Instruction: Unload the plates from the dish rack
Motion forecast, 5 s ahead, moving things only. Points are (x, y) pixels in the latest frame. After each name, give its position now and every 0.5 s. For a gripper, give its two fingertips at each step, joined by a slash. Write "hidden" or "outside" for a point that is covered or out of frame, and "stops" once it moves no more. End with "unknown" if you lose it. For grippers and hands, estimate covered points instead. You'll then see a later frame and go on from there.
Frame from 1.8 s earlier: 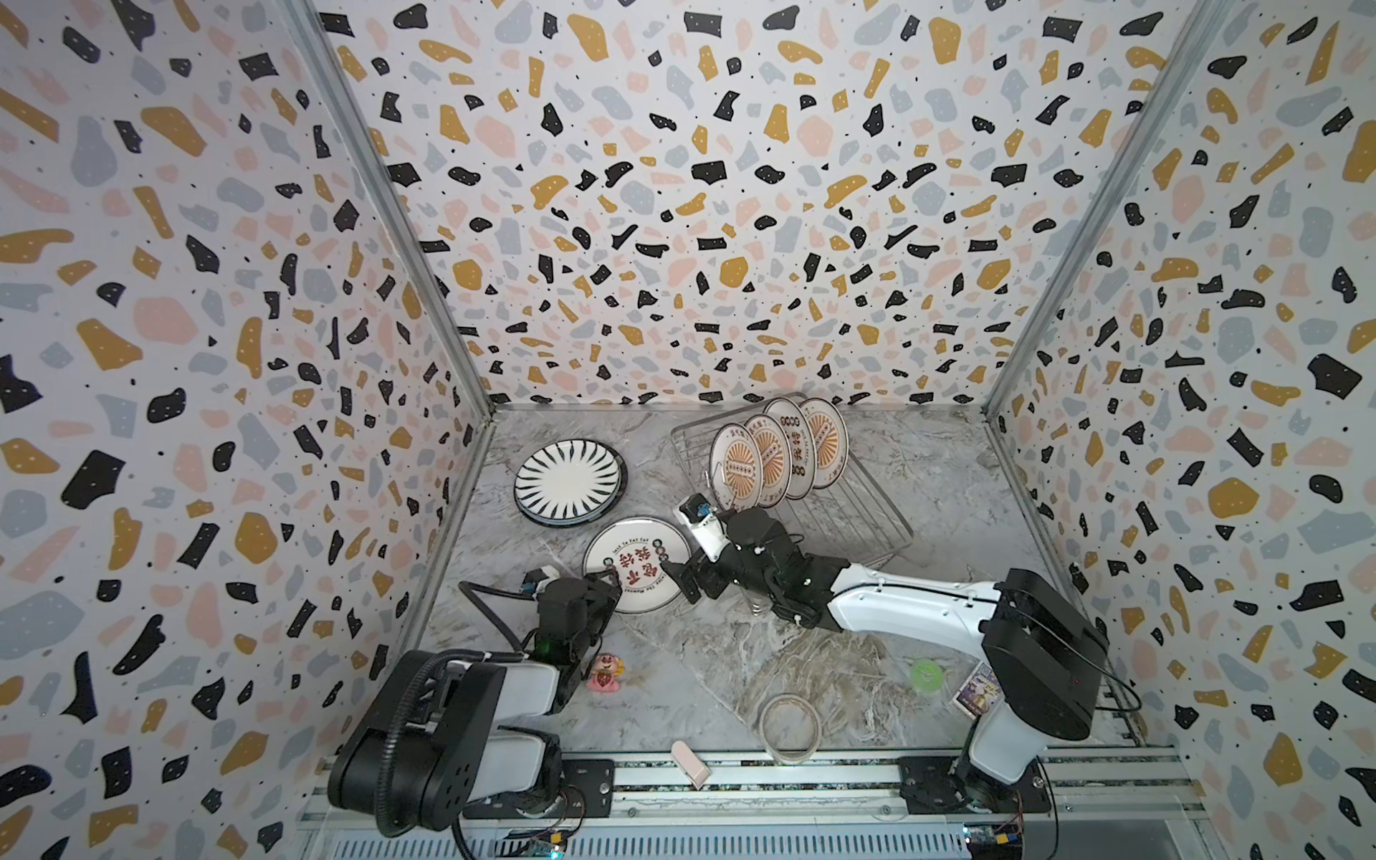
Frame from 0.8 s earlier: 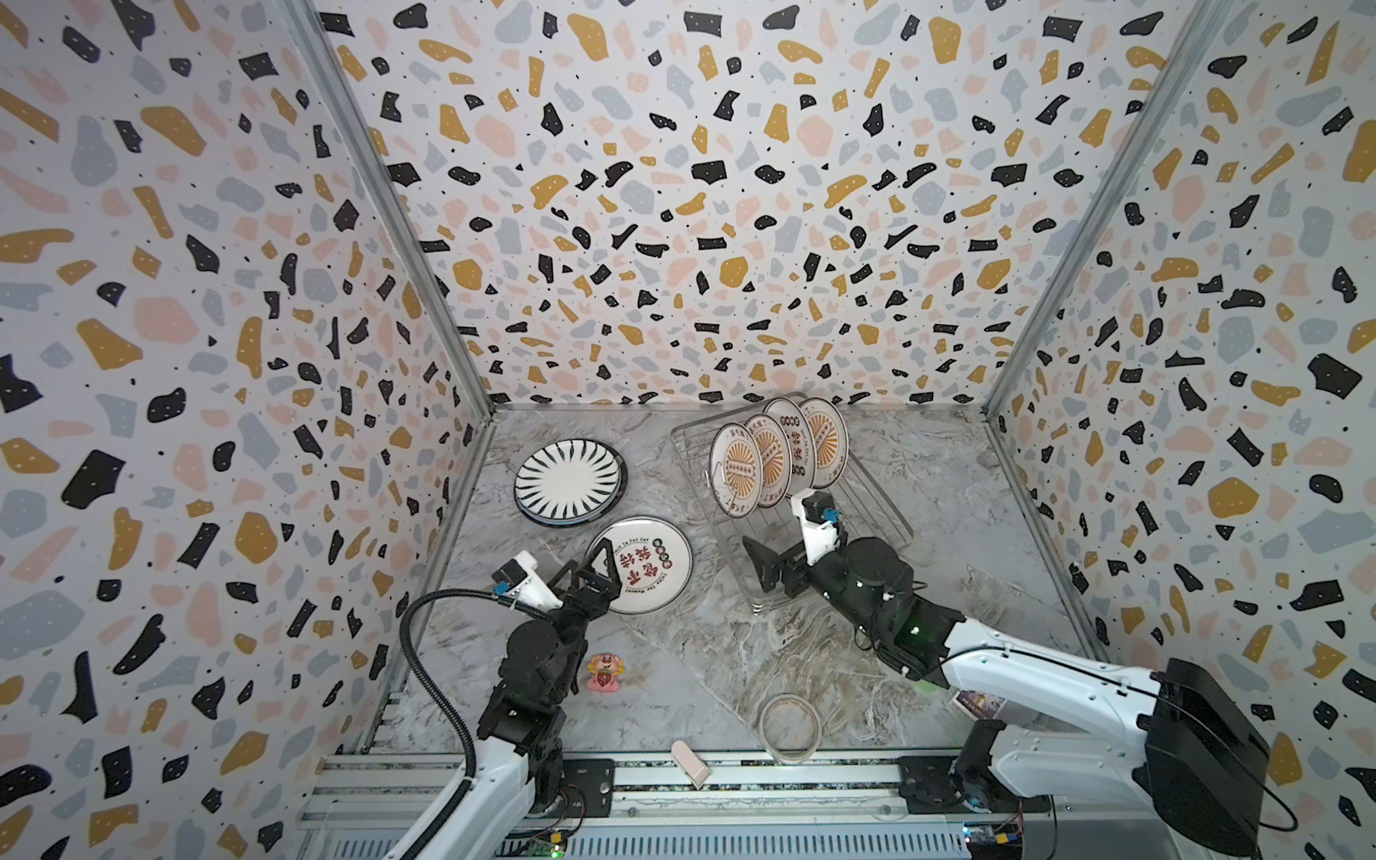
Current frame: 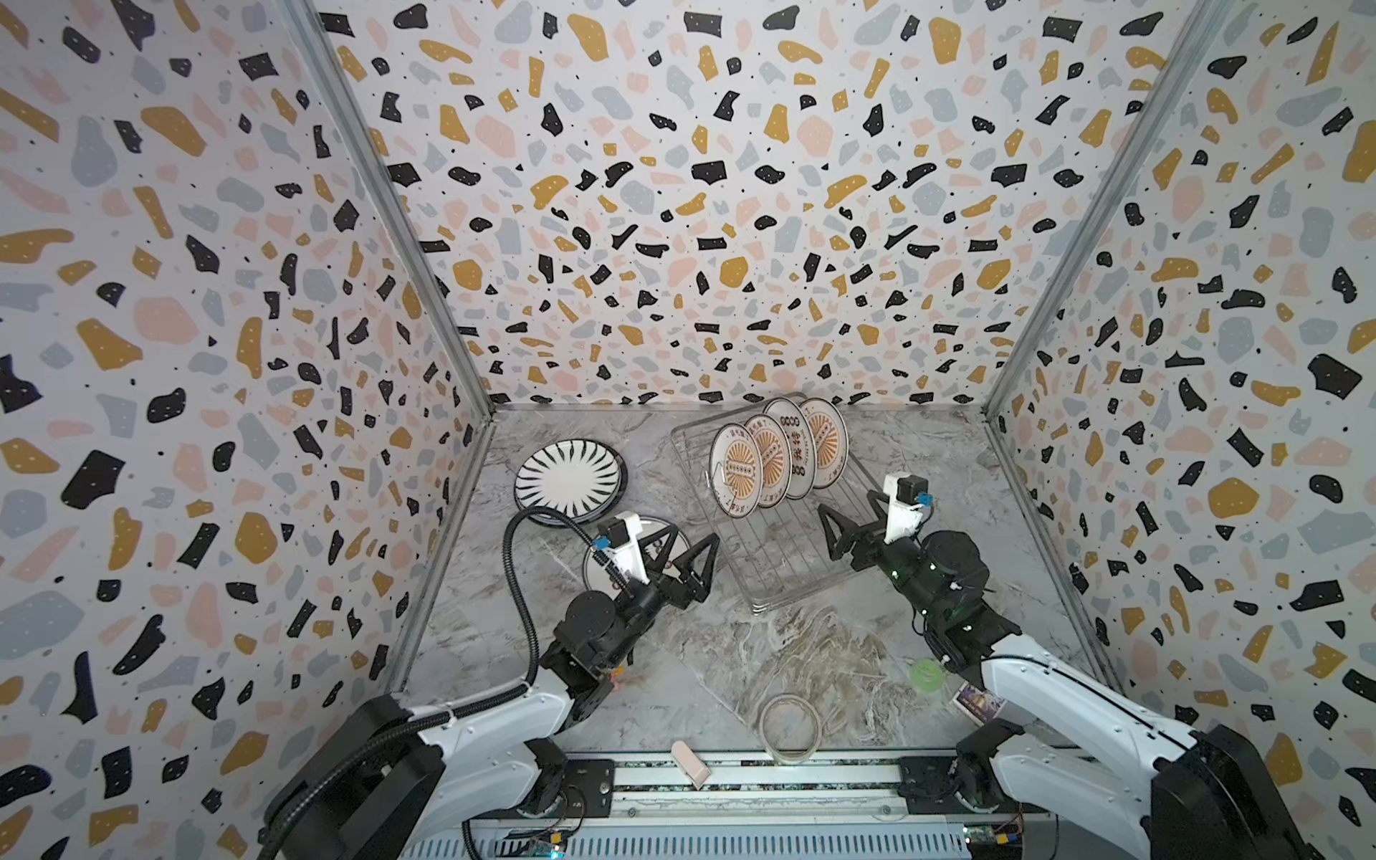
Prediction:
white plate with red characters: (789, 447) (789, 447) (789, 447) (789, 447) (789, 447) (789, 442) (805, 432) (829, 439) (843, 463) (836, 486) (812, 509)
robot's left gripper: (677, 527)/(716, 537) (716, 511)/(753, 526) (708, 506)/(749, 516) (699, 513)/(741, 522) (696, 516)/(739, 524) (694, 517)/(737, 524) (690, 518)/(732, 526) (687, 513)/(727, 521) (694, 515)/(733, 527) (715, 520)/(750, 540) (720, 527)/(752, 548)
robot's right gripper: (821, 507)/(867, 494) (815, 473)/(859, 466) (802, 444)/(823, 442) (796, 445)/(809, 444) (800, 446)/(807, 445) (802, 444)/(809, 443) (820, 429)/(827, 429) (845, 443)/(852, 443) (865, 471)/(873, 471) (864, 488)/(869, 487) (834, 509)/(837, 506)

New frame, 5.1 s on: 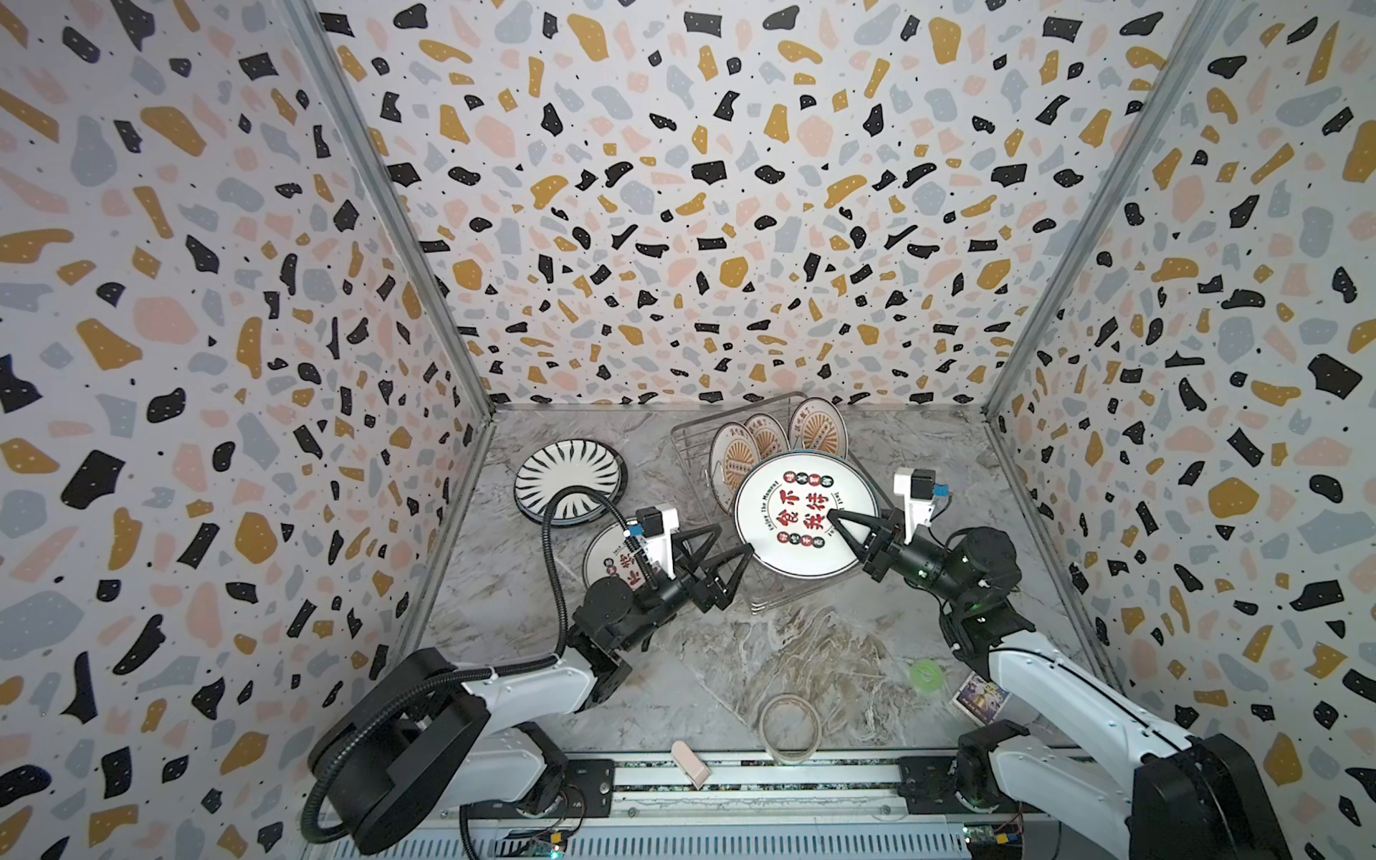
white plate with red characters: (806, 514) (795, 527) (791, 527) (786, 527) (778, 525) (766, 526) (744, 522) (702, 510) (669, 506) (642, 515) (637, 536)
robot's left gripper: (721, 527)/(752, 548) (740, 540)/(752, 548) (746, 539)/(749, 542) (744, 536)/(745, 537) (734, 537)/(736, 537) (722, 538)/(725, 539) (701, 537)/(703, 538) (667, 532)/(668, 532) (639, 533)/(641, 533) (617, 544)/(618, 542) (609, 570)/(610, 568)
robot's right gripper: (831, 512)/(833, 509) (820, 521)/(822, 517) (813, 527)/(815, 523) (809, 522)/(811, 518) (800, 521)/(815, 506) (800, 521)/(824, 503) (816, 526)/(847, 506) (805, 552)/(835, 522) (711, 538)/(749, 502) (668, 523)/(713, 490) (659, 534)/(702, 500)

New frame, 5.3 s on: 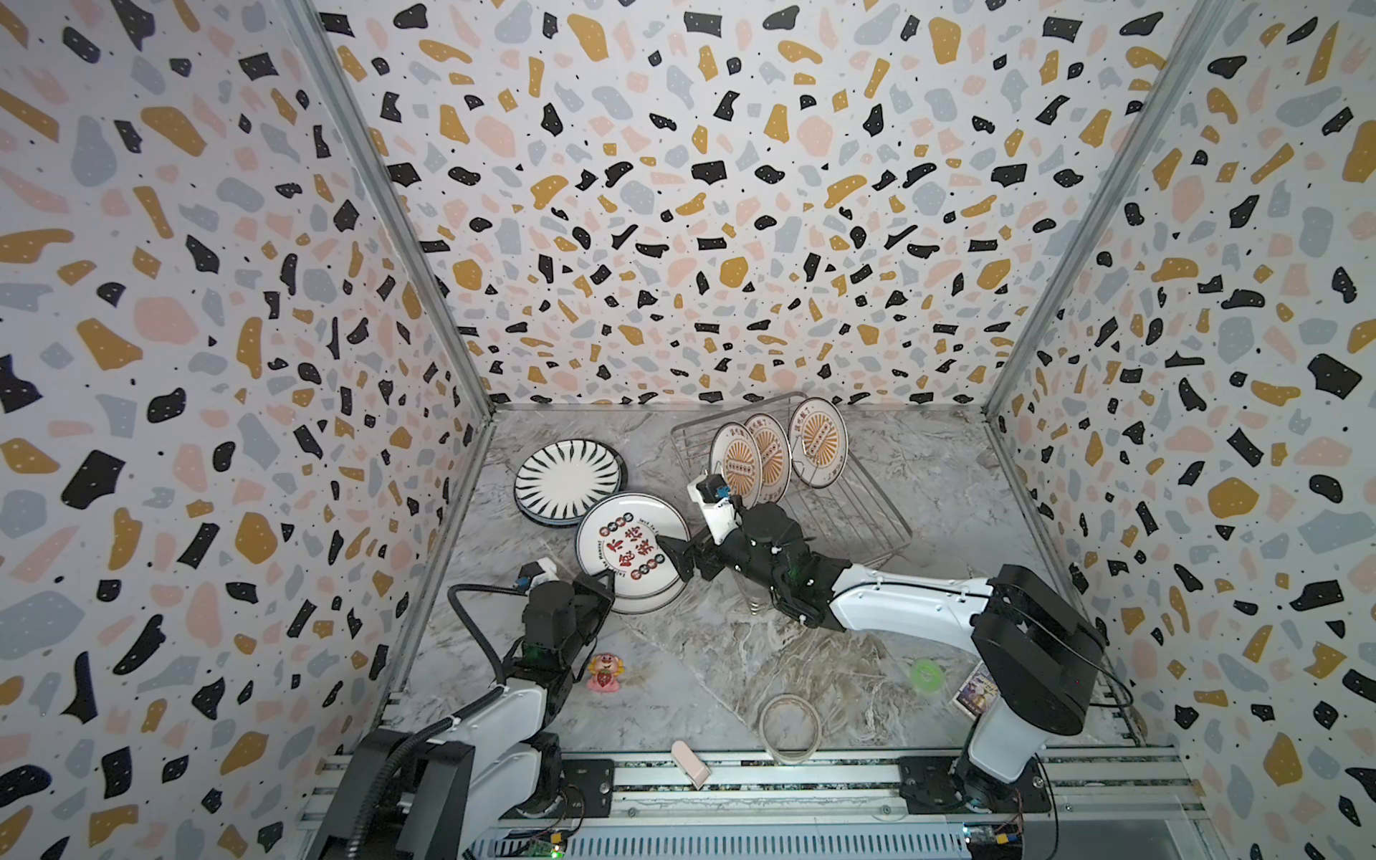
robot's left gripper: (610, 575)/(611, 573) (613, 590)/(614, 588) (610, 594)/(615, 582) (591, 587)/(599, 572) (586, 593)/(598, 569) (584, 600)/(604, 563) (570, 581)/(597, 548) (610, 552)/(644, 545) (671, 526)/(712, 526) (687, 498)/(730, 497) (669, 485)/(705, 481)
robot's right gripper: (657, 539)/(698, 505) (653, 545)/(695, 511) (654, 544)/(695, 511) (654, 543)/(696, 510) (654, 541)/(696, 509) (659, 544)/(701, 512) (676, 551)/(714, 513) (758, 534)/(799, 505) (778, 523)/(823, 508) (757, 492)/(804, 477) (747, 449)/(776, 442)

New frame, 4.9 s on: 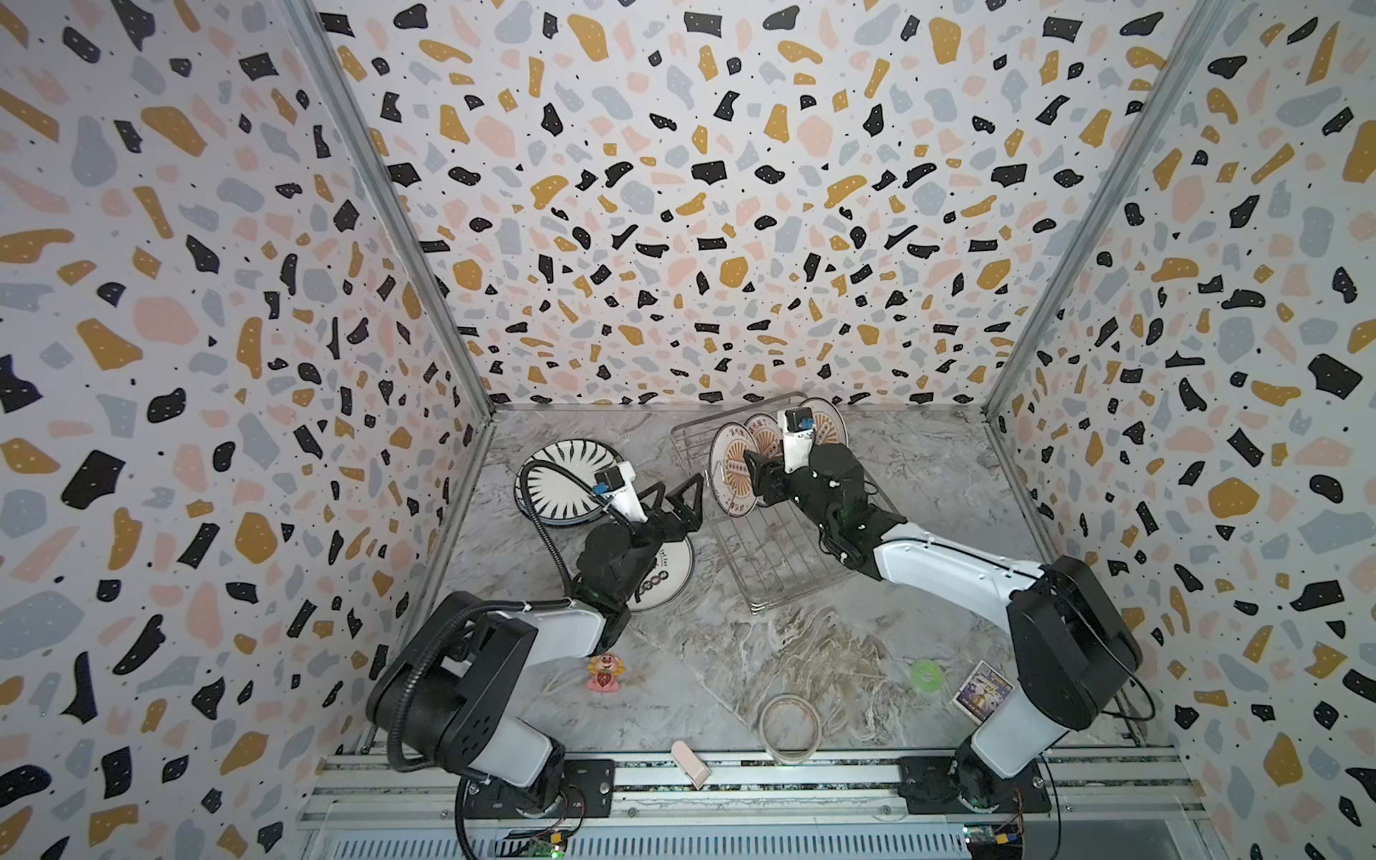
orange sunburst plate: (735, 469) (735, 469) (735, 469) (735, 469) (739, 468) (750, 477) (765, 504) (780, 530) (771, 549) (757, 565) (736, 556)
robot's left gripper: (667, 484)/(704, 479) (666, 485)/(702, 482) (660, 497)/(697, 496) (660, 504)/(698, 504) (662, 509)/(701, 510) (664, 510)/(702, 513) (662, 516)/(700, 520) (670, 538)/(705, 553) (698, 550)/(724, 569) (710, 558)/(721, 567) (711, 559)/(713, 560)
robot's right gripper: (746, 453)/(780, 444) (748, 452)/(765, 449) (750, 458)/(762, 455) (752, 456)/(759, 455) (761, 458)/(764, 457) (770, 450)/(774, 449) (796, 466)/(801, 465) (825, 515)/(829, 514) (810, 544)/(812, 541) (797, 550)/(798, 547) (786, 541)/(789, 536)

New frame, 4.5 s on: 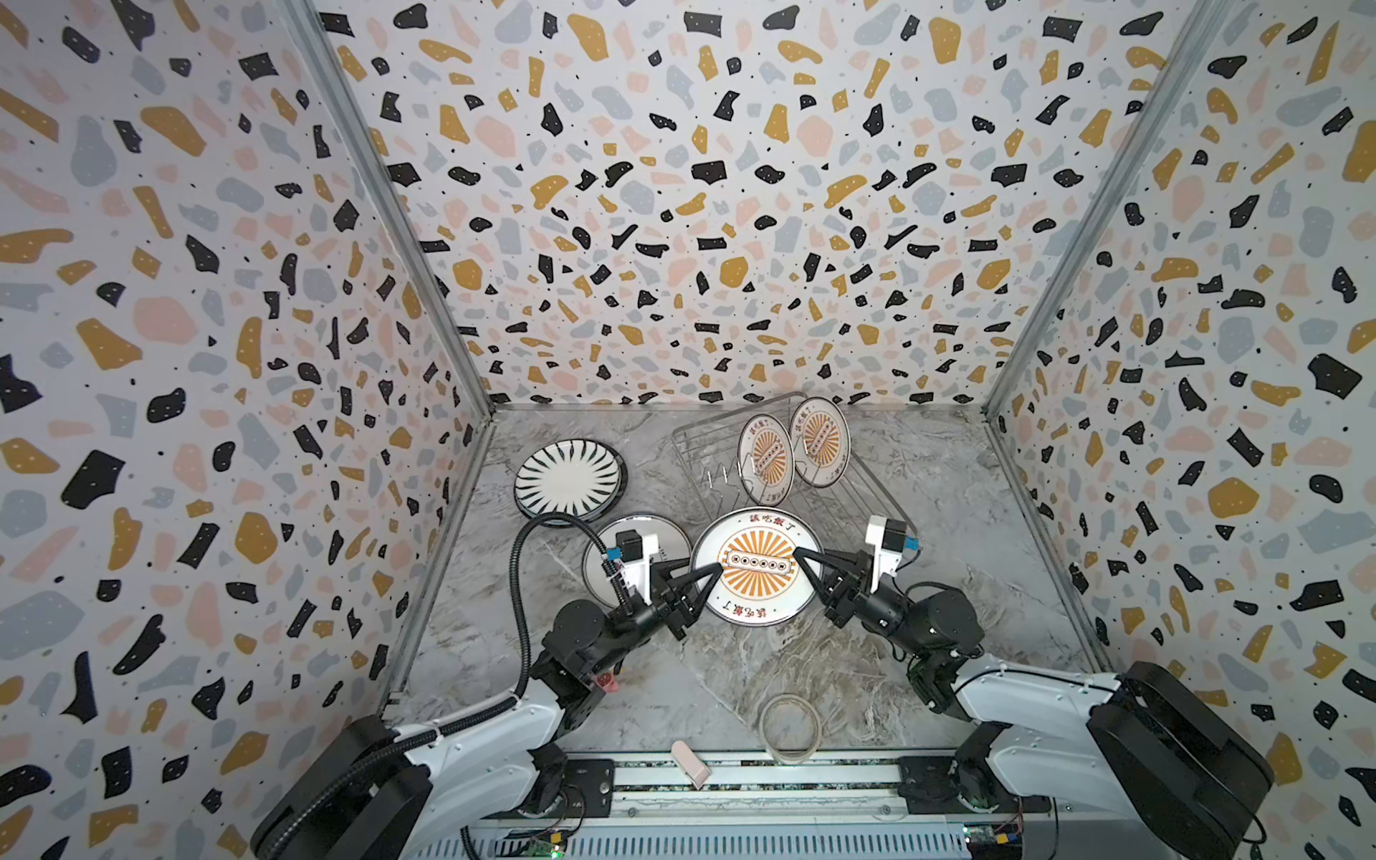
orange sunburst plate: (757, 565) (736, 556) (715, 546) (682, 534) (642, 541) (637, 553) stops
robot's left gripper: (710, 558)/(721, 567) (711, 559)/(713, 560) (691, 554)/(692, 554) (641, 540)/(643, 540) (610, 557)/(611, 556) (605, 573)/(606, 571) (607, 586)/(609, 584) (612, 584)/(613, 581) (611, 587)/(614, 581) (605, 590)/(616, 572) (592, 586)/(607, 562)
robot's right gripper: (797, 550)/(798, 547) (786, 541)/(789, 536) (771, 530)/(788, 521) (770, 543)/(808, 523) (720, 559)/(761, 524) (668, 559)/(710, 522) (658, 565)/(699, 527) (659, 557)/(703, 521) stops

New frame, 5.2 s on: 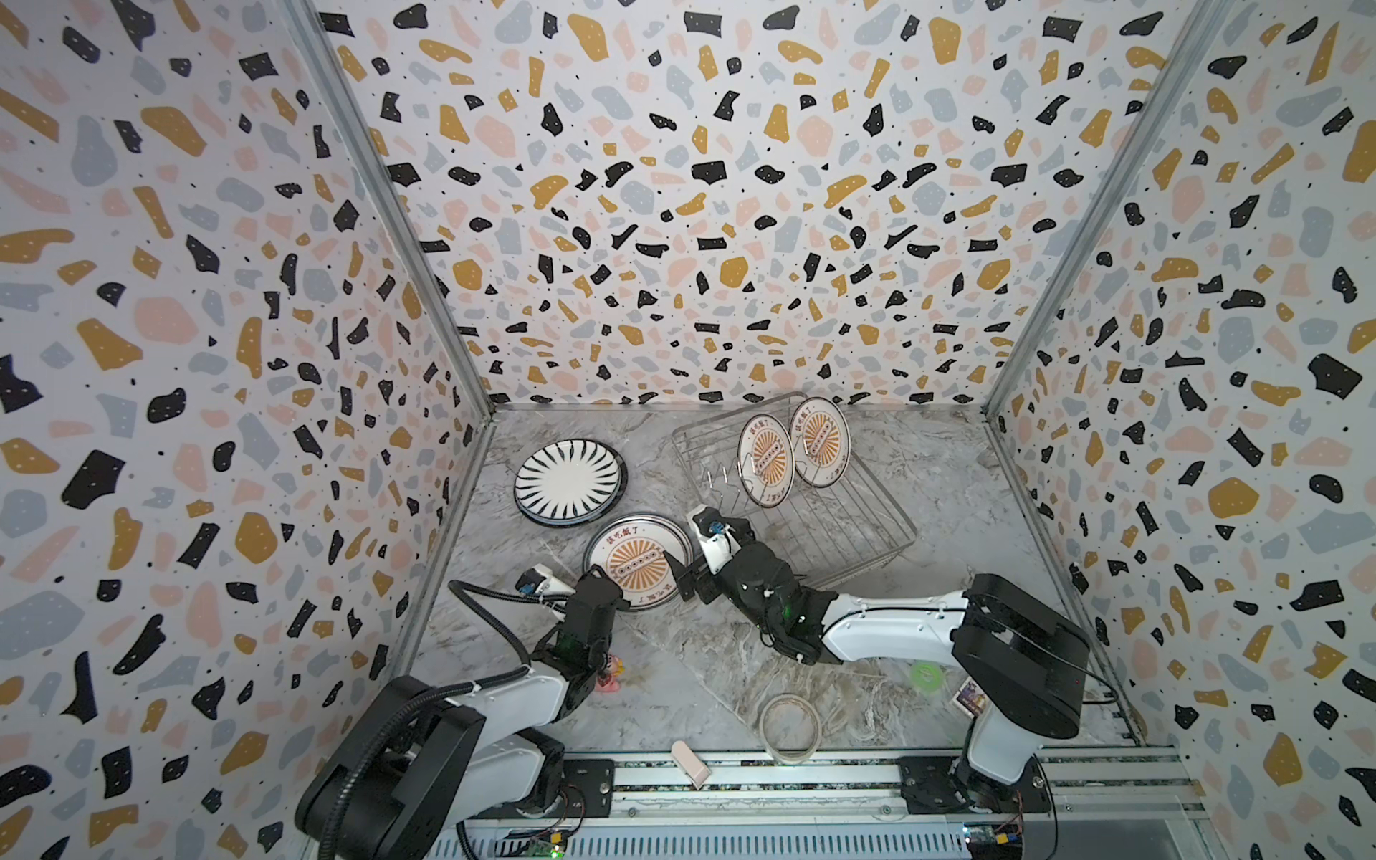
orange sunburst plate: (763, 460) (763, 460) (763, 460) (763, 460) (763, 460) (763, 460) (763, 460) (765, 458) (787, 453) (810, 472) (799, 507)
robot's left gripper: (586, 584)/(598, 568) (575, 590)/(599, 558) (604, 540)/(643, 521) (678, 509)/(720, 514) (689, 502)/(730, 505) (694, 504)/(734, 506) (692, 504)/(733, 506) (690, 508)/(729, 511) (685, 512)/(724, 516) (700, 517)/(736, 532) (694, 536)/(727, 557)
robot's right gripper: (665, 554)/(712, 520) (667, 557)/(713, 522) (736, 496)/(784, 474) (787, 453)/(836, 446) (776, 438)/(808, 433) (772, 445)/(786, 443) (778, 446)/(783, 445) (778, 443)/(782, 442) (804, 433)/(809, 433) (836, 461)/(840, 460) (829, 495)/(832, 494)

